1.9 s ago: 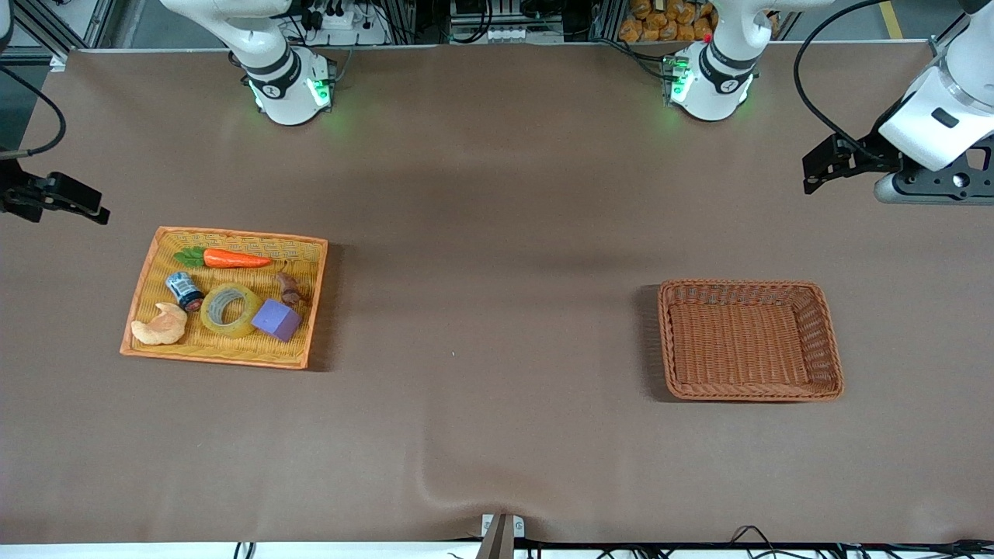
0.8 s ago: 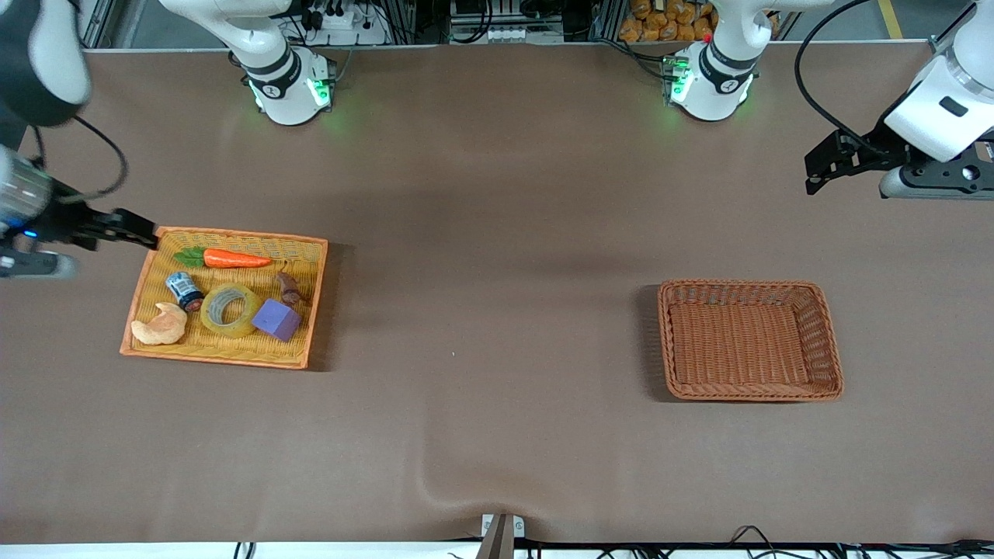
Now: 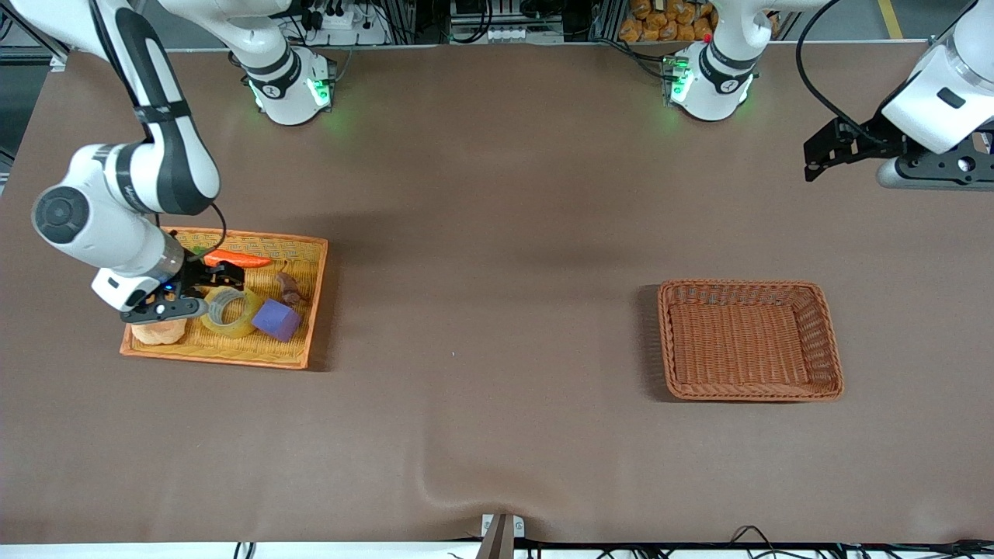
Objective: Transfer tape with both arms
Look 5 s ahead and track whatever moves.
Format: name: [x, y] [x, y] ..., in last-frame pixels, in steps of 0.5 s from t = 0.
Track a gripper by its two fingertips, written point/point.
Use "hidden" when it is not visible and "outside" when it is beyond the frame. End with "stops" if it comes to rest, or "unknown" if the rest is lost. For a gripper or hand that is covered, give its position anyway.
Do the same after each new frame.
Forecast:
yellow tape roll: [231, 311] [231, 311] [231, 311] [229, 309] [213, 302] [245, 296] [412, 295] [484, 296] [501, 295] stops
robot's left gripper: [809, 178]/[877, 180] [808, 164]/[875, 166] [799, 154]/[864, 155] [794, 147]/[857, 148] [792, 144]/[855, 145] [785, 156]/[846, 158] [771, 187]/[828, 189] [766, 218]/[820, 218] [774, 236]/[828, 235] [770, 276]/[825, 276] [651, 278]/[702, 276]
robot's right gripper: [192, 293]/[237, 286] [216, 295]/[257, 285] [231, 304]/[262, 295] [243, 302]/[253, 299] [209, 295]/[219, 292] [236, 277]/[247, 273] [415, 282]/[426, 279] [508, 291]/[517, 289] [518, 293]/[530, 292] [493, 296]/[532, 294] [382, 320]/[433, 318]

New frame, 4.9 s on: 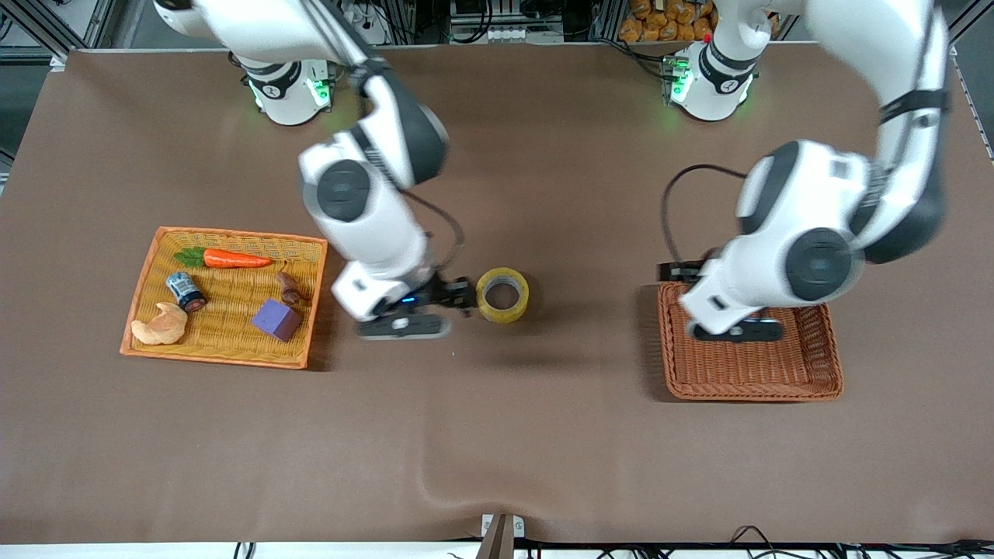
yellow tape roll: [502, 295] [502, 295] [502, 295] [502, 295] [502, 295] [500, 293] [503, 291] [536, 294] [616, 310] [690, 329] [733, 342]
robot's left gripper: [673, 274]/[725, 274] [581, 266]/[630, 263] [521, 290]/[563, 279] [504, 298]/[543, 285] [506, 294]/[543, 281] [515, 287]/[527, 284] [520, 286]/[529, 283] [551, 287]/[561, 282] [634, 303]/[644, 299] [703, 321]/[713, 316] [748, 335]/[757, 329]
robot's right gripper: [416, 315]/[466, 312] [234, 301]/[287, 299] [103, 265]/[158, 263] [33, 230]/[97, 223] [53, 213]/[111, 212] [53, 211]/[111, 211] [45, 212]/[105, 213] stops

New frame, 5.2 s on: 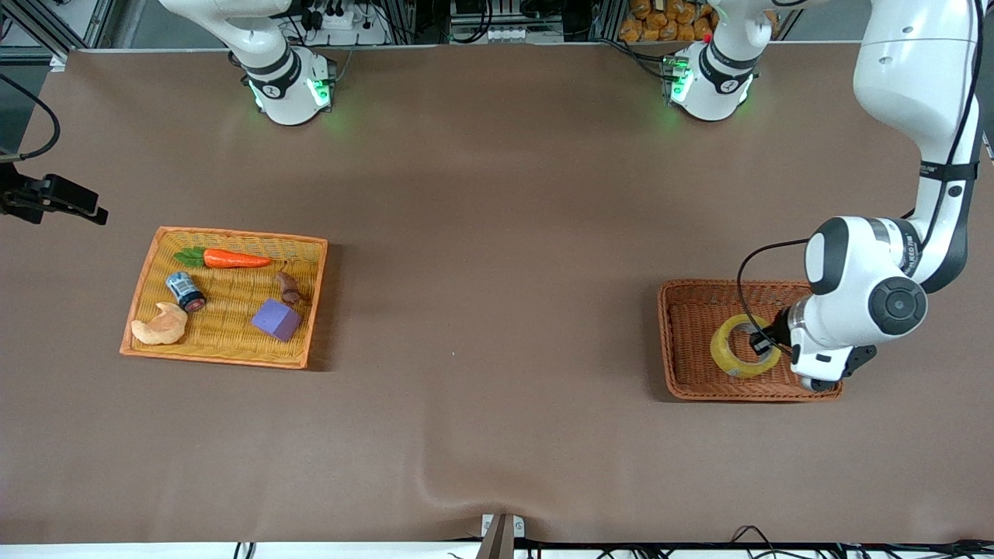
robot's left gripper: [757, 338]/[765, 332] [766, 335]/[774, 329] [757, 335]/[778, 322] [774, 346]/[812, 323] [774, 311]/[823, 297] [786, 264]/[843, 259] [818, 225]/[881, 229] [830, 201]/[896, 204] [836, 192]/[902, 195] [837, 193]/[904, 196] [841, 198]/[909, 201]

